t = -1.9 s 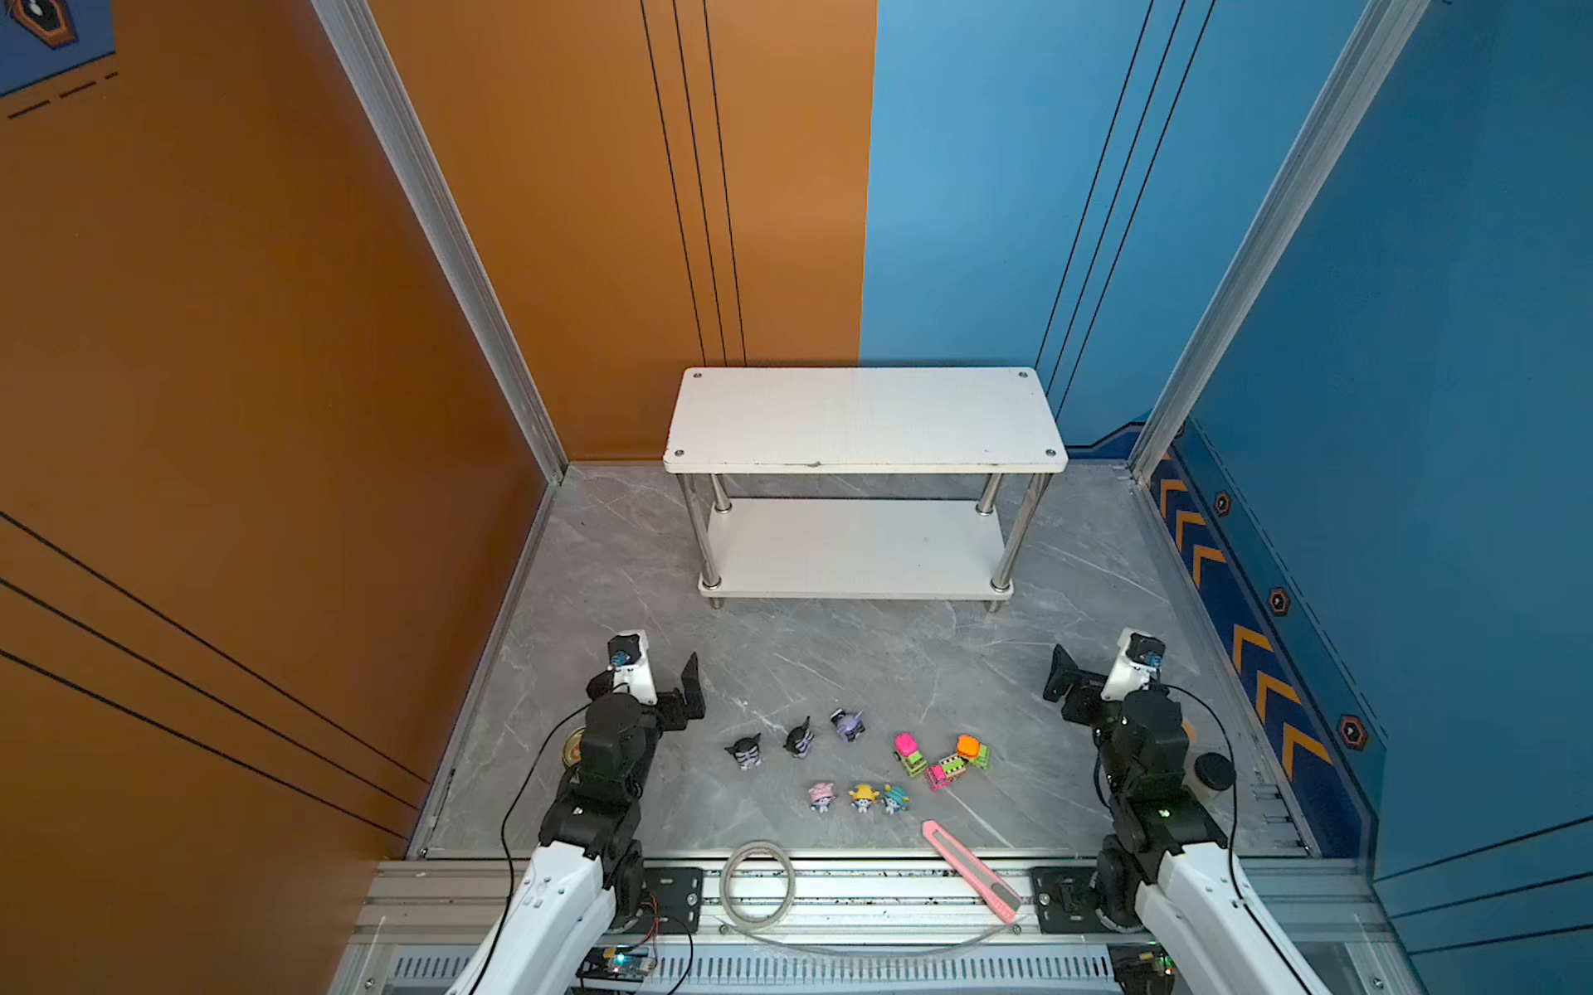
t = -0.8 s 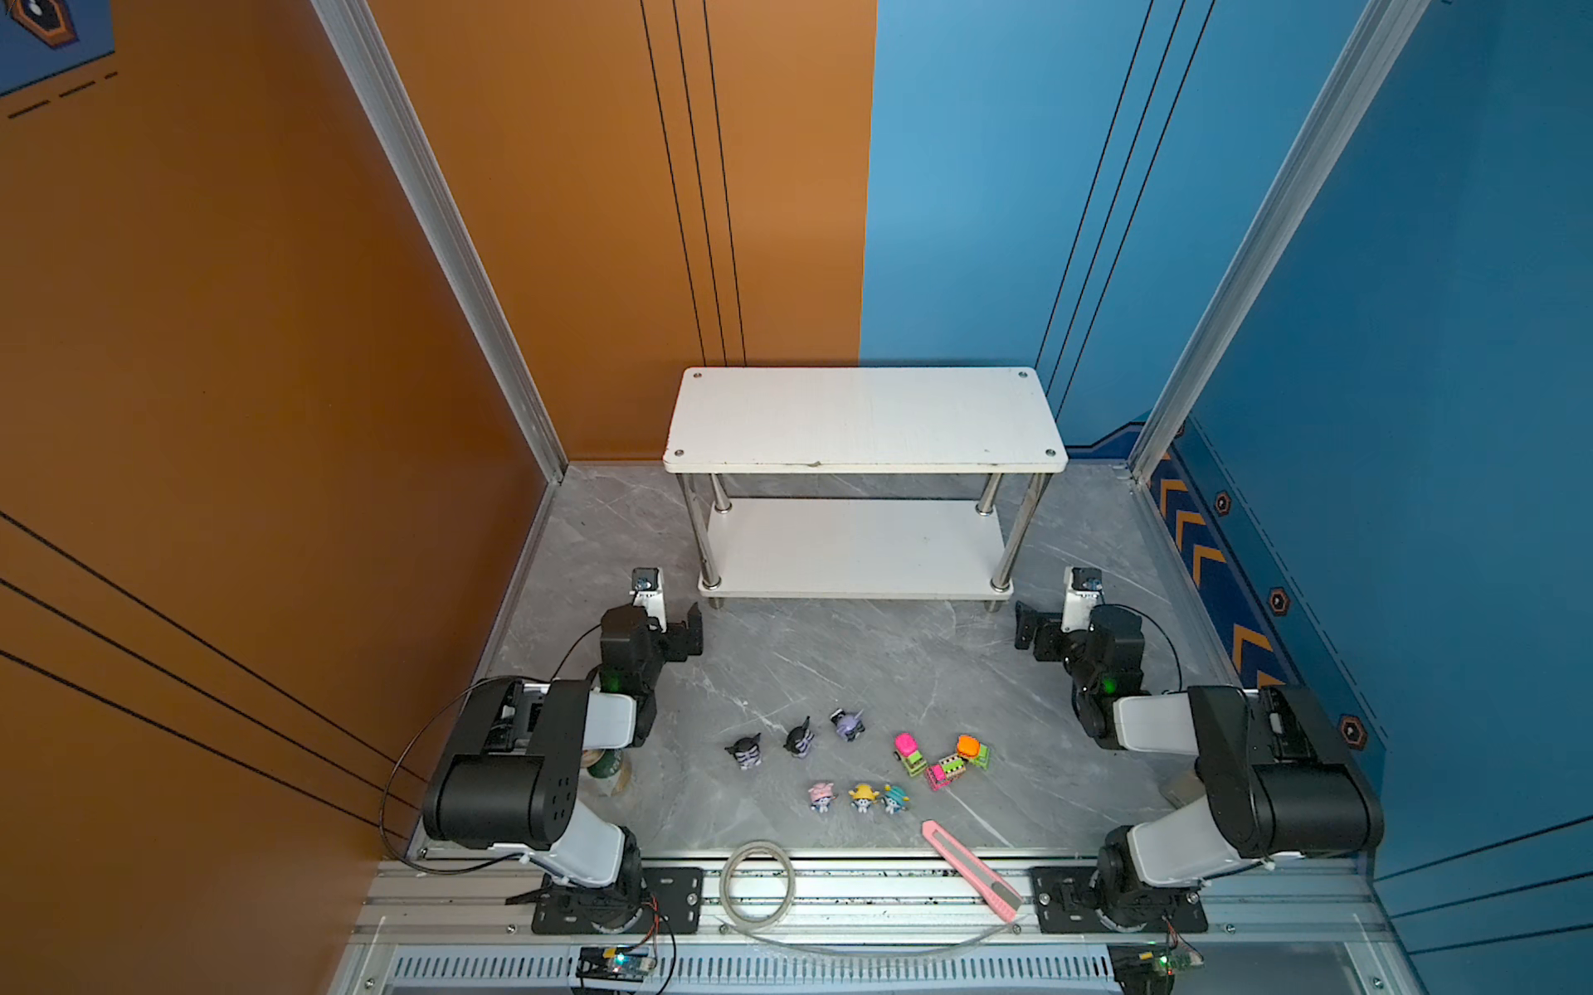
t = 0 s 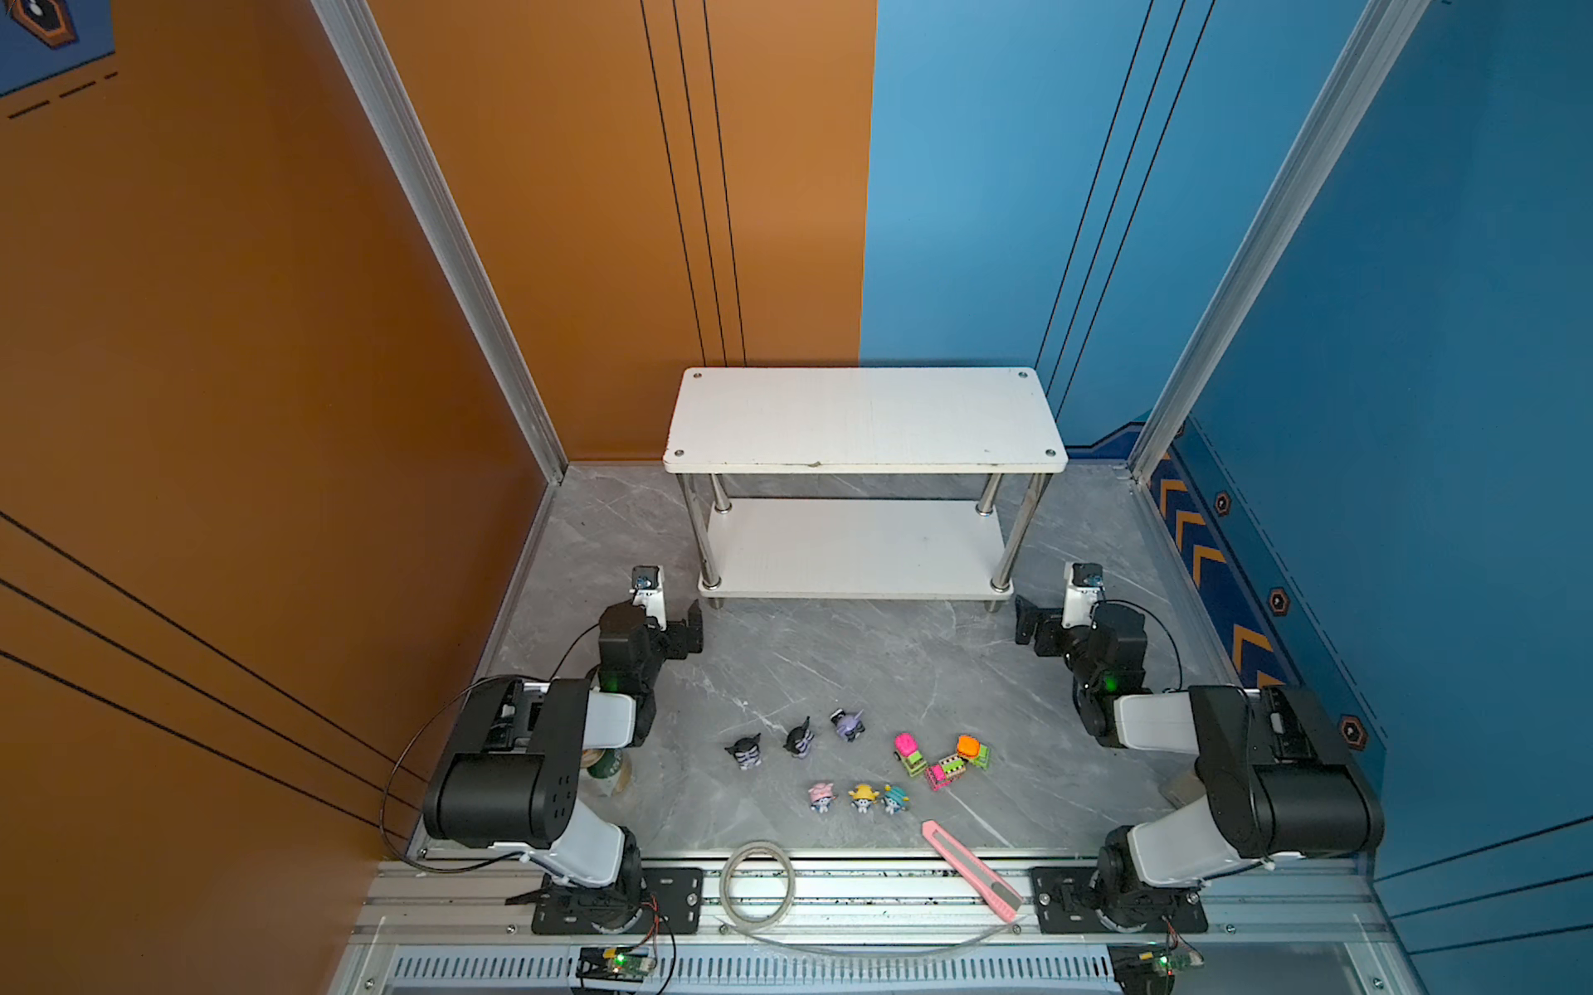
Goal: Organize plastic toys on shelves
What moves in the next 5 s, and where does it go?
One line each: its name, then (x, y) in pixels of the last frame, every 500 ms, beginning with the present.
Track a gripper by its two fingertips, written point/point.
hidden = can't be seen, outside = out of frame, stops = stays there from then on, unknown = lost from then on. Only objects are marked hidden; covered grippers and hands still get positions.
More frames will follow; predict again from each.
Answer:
robot's left gripper: (639, 601)/(696, 603) (639, 600)/(696, 603) (629, 590)/(688, 592) (581, 606)/(641, 573) (609, 654)/(664, 621) (655, 668)/(706, 647) (679, 672)/(731, 663) (681, 672)/(732, 663) (702, 672)/(751, 667) stops
robot's right gripper: (1019, 599)/(1077, 598) (1019, 599)/(1077, 598) (1023, 587)/(1085, 585) (1060, 581)/(1134, 598) (956, 655)/(1029, 639) (864, 700)/(911, 673) (829, 738)/(862, 714) stops

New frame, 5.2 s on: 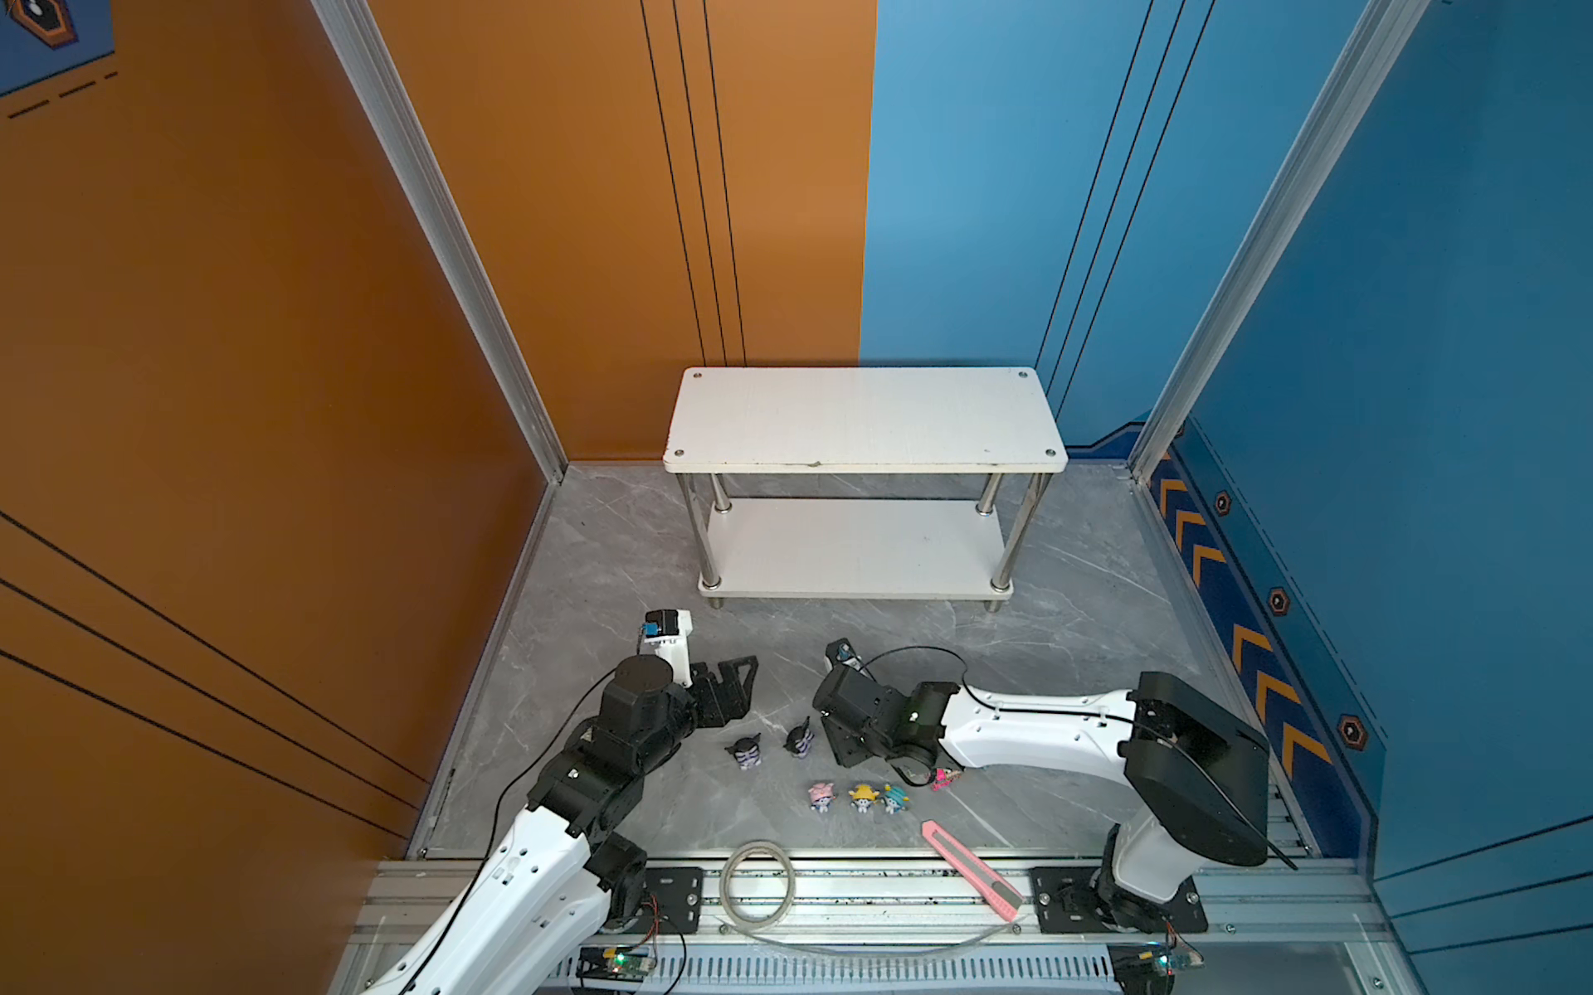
robot's right gripper: (831, 730)/(865, 713) (834, 724)/(861, 712) (840, 717)/(866, 708) (865, 692)/(889, 687) (876, 681)/(899, 677) (885, 676)/(907, 672) (905, 644)/(927, 642) (936, 599)/(959, 599) (951, 572)/(972, 574) (939, 564)/(959, 566) (935, 562)/(955, 565)

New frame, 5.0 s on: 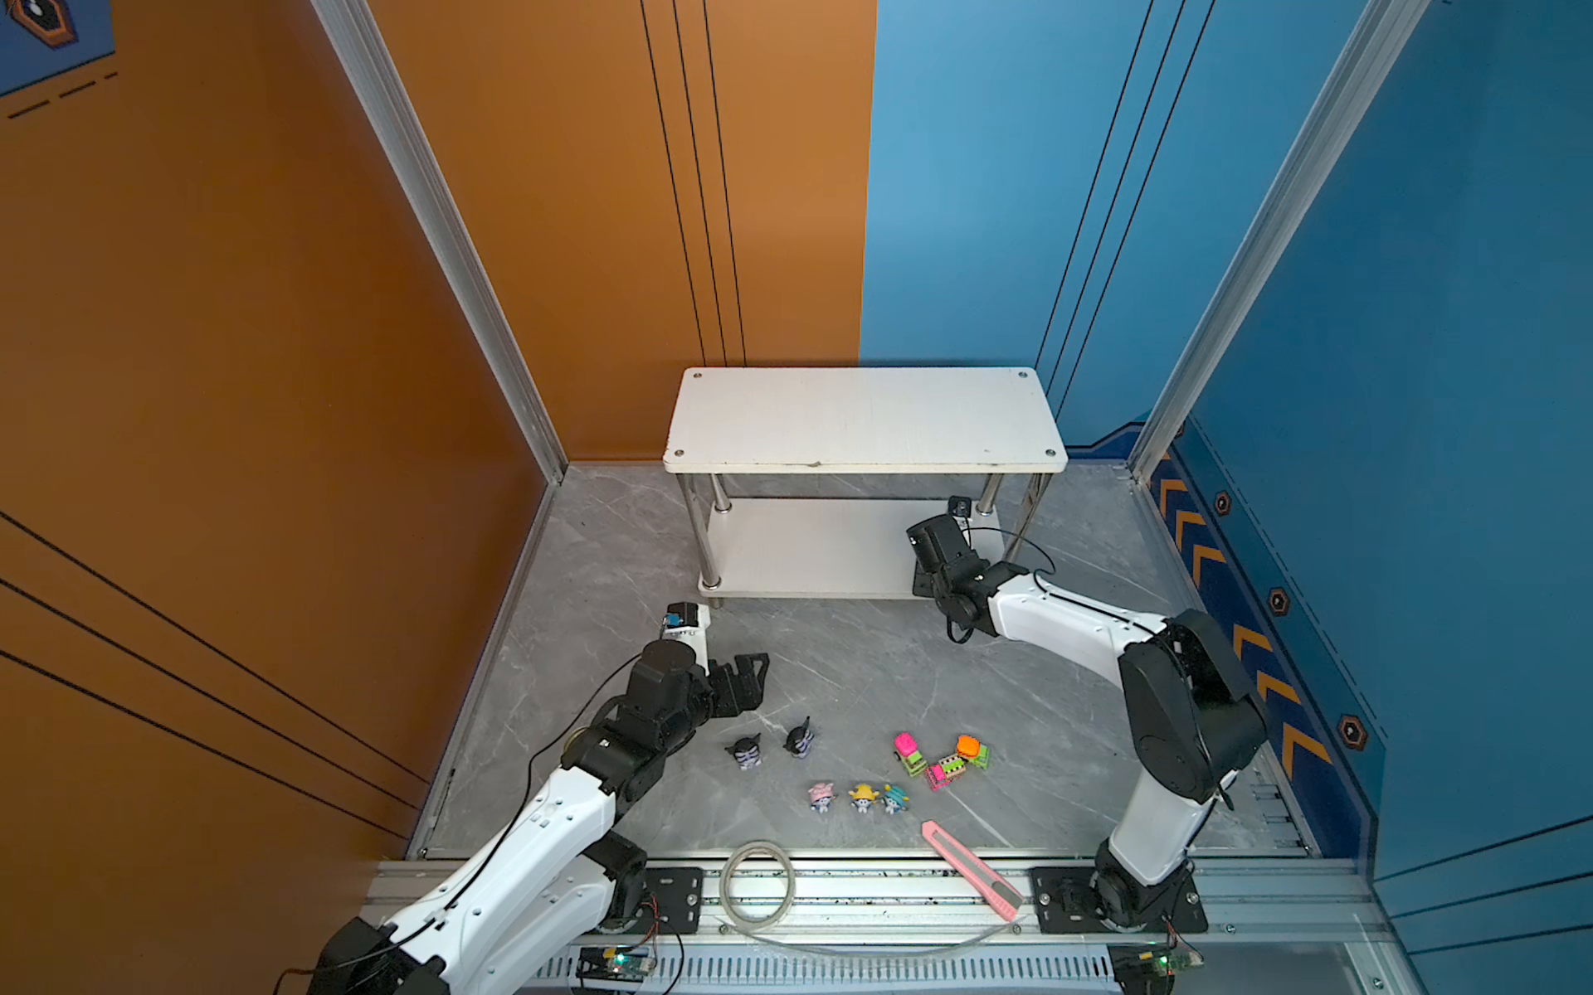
robot's left gripper: (718, 664)/(767, 659) (763, 661)/(806, 666) (835, 623)/(874, 633) (853, 618)/(892, 628) (853, 618)/(892, 628) (853, 618)/(892, 628) (854, 617)/(893, 627) (851, 622)/(890, 632) (849, 620)/(888, 630) (849, 616)/(888, 626) (841, 609)/(881, 618)
robot's right gripper: (935, 562)/(955, 565) (934, 572)/(954, 575) (933, 559)/(966, 570) (927, 550)/(960, 564) (926, 544)/(951, 556) (931, 551)/(948, 559) (914, 546)/(932, 550) (896, 545)/(914, 549) (896, 543)/(919, 548) (906, 557)/(923, 561) (912, 546)/(927, 550)

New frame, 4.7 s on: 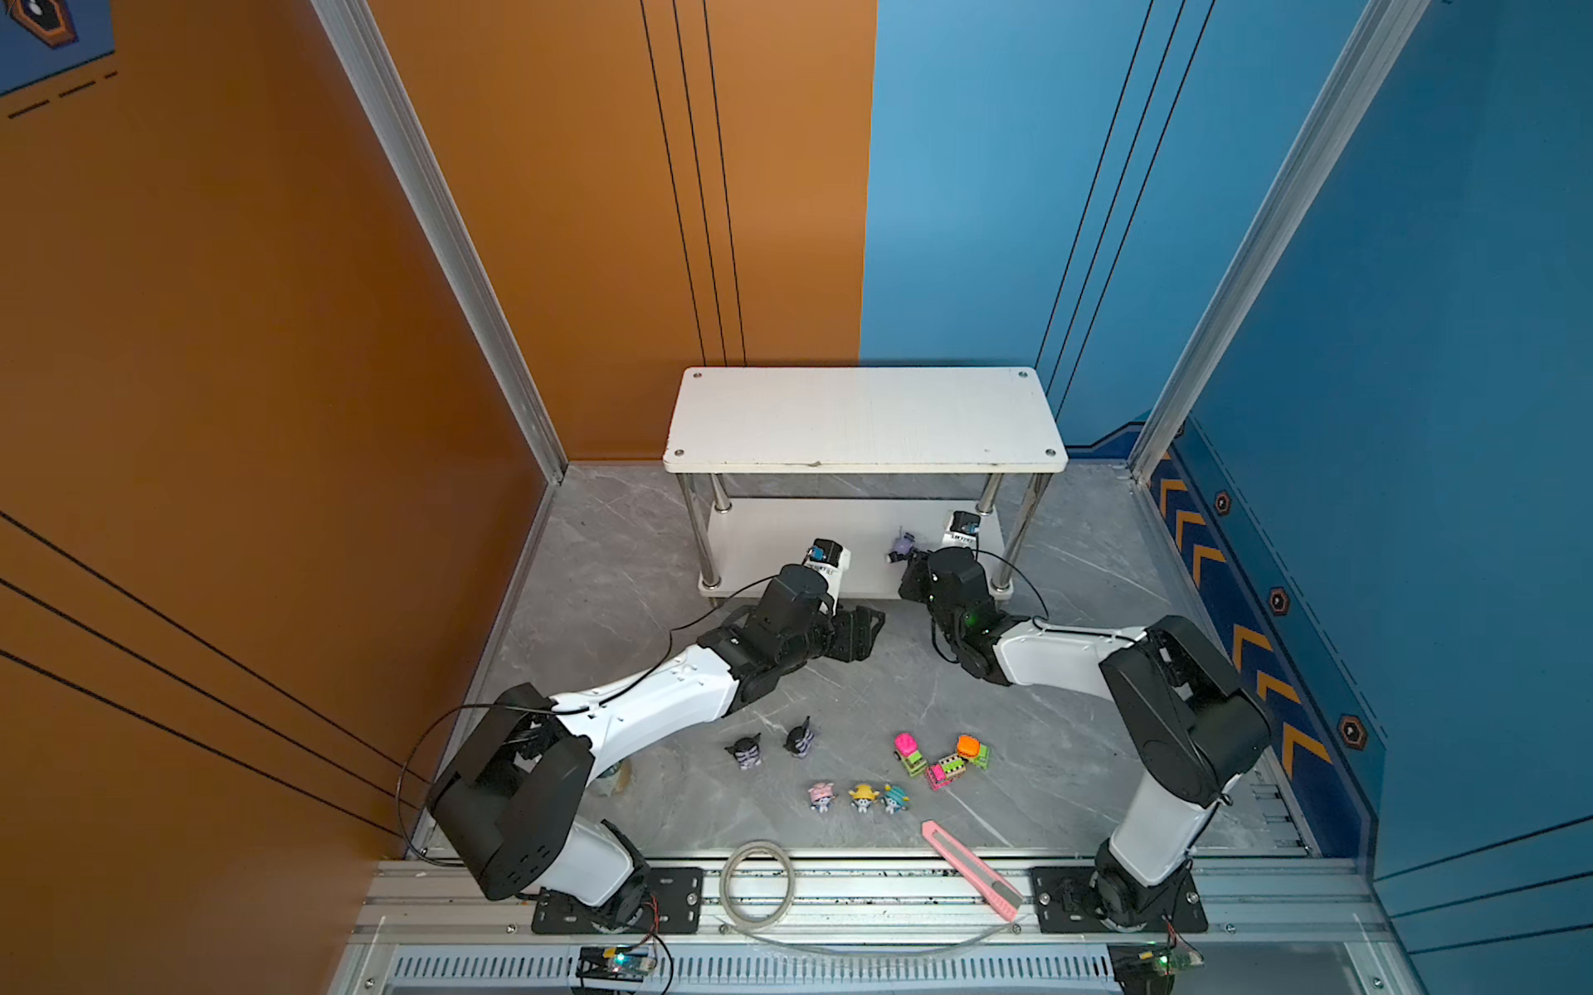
robot's left gripper: (844, 609)/(883, 618) (839, 610)/(879, 619) (838, 611)/(878, 620) (832, 613)/(873, 621) (831, 613)/(871, 621) (831, 612)/(872, 621) (830, 613)/(870, 621) (827, 612)/(868, 619) (828, 612)/(868, 620) (859, 592)/(888, 597) (915, 575)/(933, 579)
robot's right gripper: (911, 551)/(926, 555) (911, 531)/(936, 537) (895, 531)/(926, 537) (897, 539)/(917, 542) (901, 548)/(919, 550) (910, 562)/(928, 566) (925, 550)/(943, 558) (918, 547)/(944, 560) (898, 542)/(940, 556) (952, 555)/(966, 561) (950, 562)/(958, 566)

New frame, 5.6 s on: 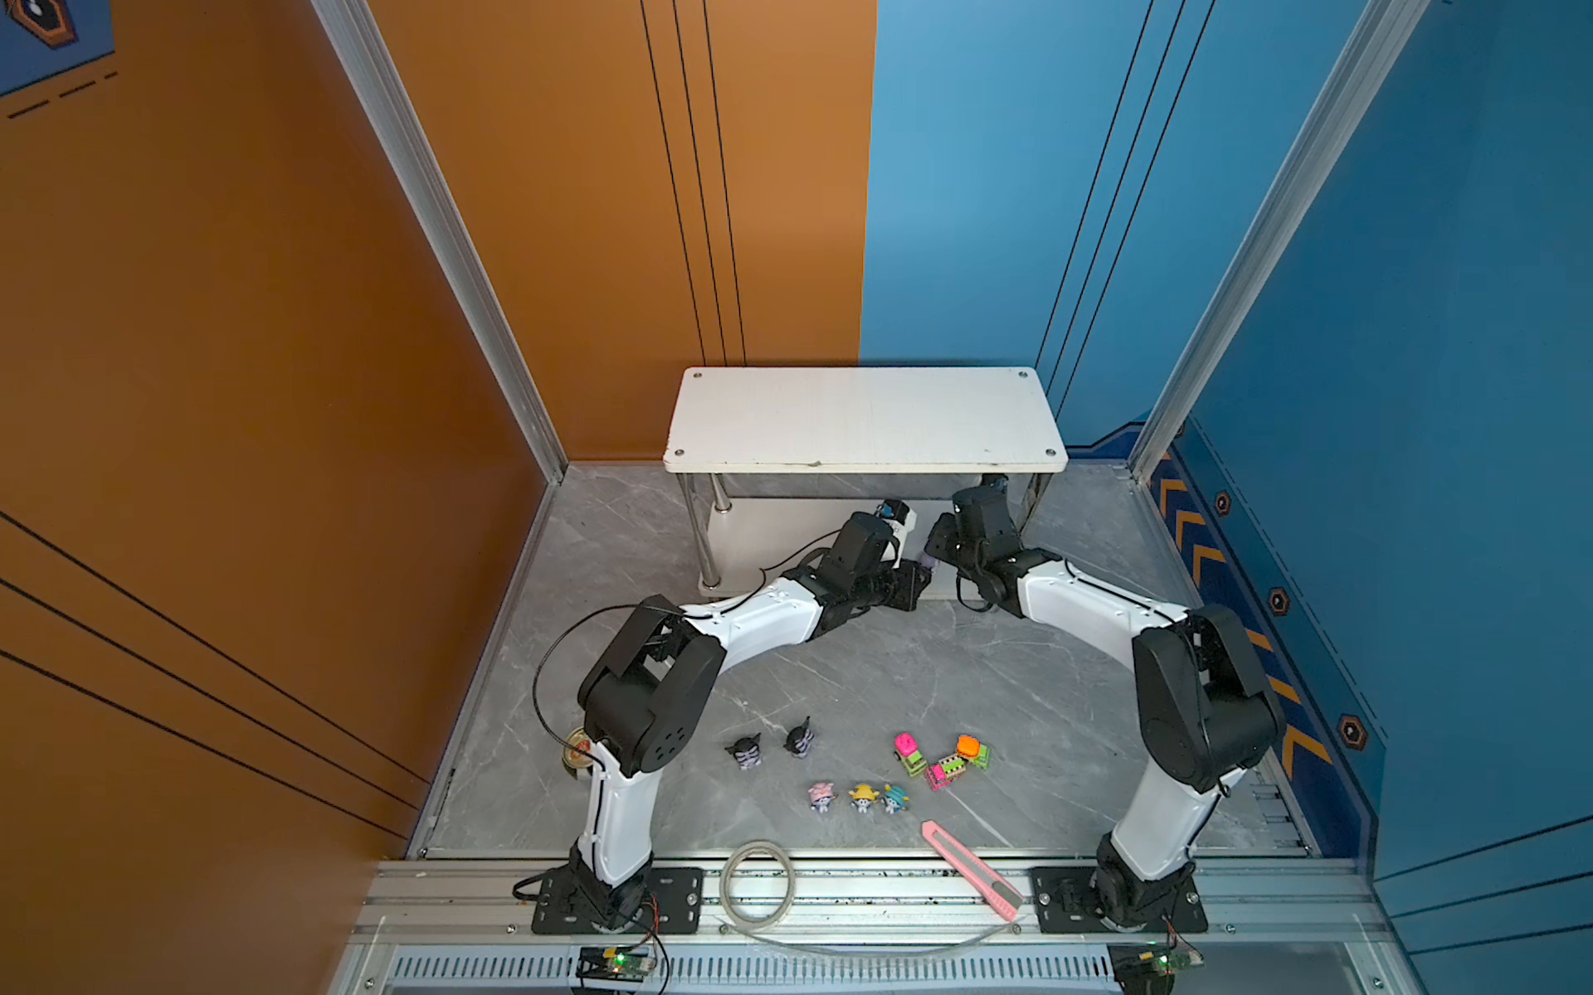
robot's left gripper: (920, 575)/(931, 577) (894, 580)/(906, 581) (892, 582)/(904, 584) (893, 586)/(906, 587) (886, 591)/(898, 592) (876, 602)/(888, 602) (875, 604)/(887, 604) (870, 608)/(884, 608) (871, 601)/(886, 602) (903, 577)/(920, 580) (928, 582)/(941, 585)
robot's right gripper: (936, 527)/(952, 534) (923, 530)/(937, 534) (932, 537)/(933, 537) (921, 538)/(923, 538) (914, 527)/(916, 527) (916, 530)/(918, 530) (913, 540)/(916, 540) (909, 545)/(929, 549) (902, 545)/(933, 550) (933, 532)/(951, 536) (961, 547)/(962, 548)

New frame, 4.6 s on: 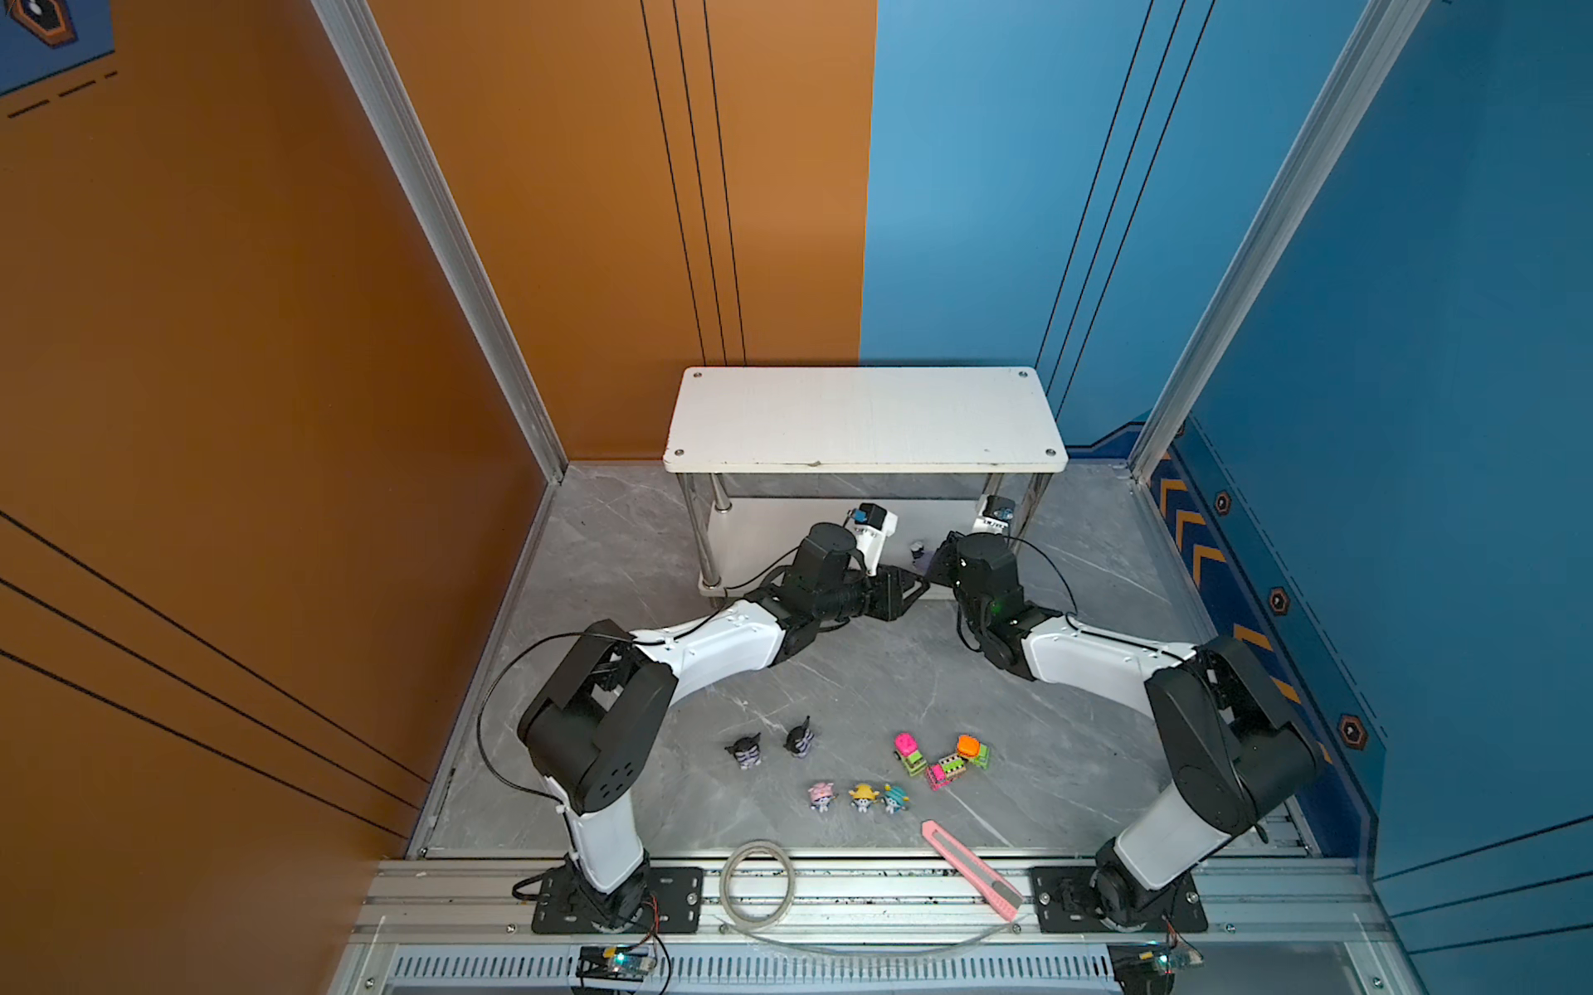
robot's left gripper: (911, 579)/(926, 582) (931, 579)/(944, 582) (937, 581)/(942, 582) (947, 583)/(948, 584) (941, 583)/(944, 584) (978, 600)/(989, 605) (895, 568)/(912, 569) (936, 549)/(937, 549) (950, 564)/(951, 564) (955, 555)/(957, 555) (951, 547)/(953, 547)
robot's right gripper: (947, 535)/(953, 536) (958, 548)/(960, 548) (958, 553)/(959, 553) (972, 551)/(973, 552) (963, 551)/(964, 552) (1015, 576)/(1016, 576) (1032, 599)/(1033, 600) (1025, 607)/(1026, 608) (1016, 612)/(1017, 613) stops

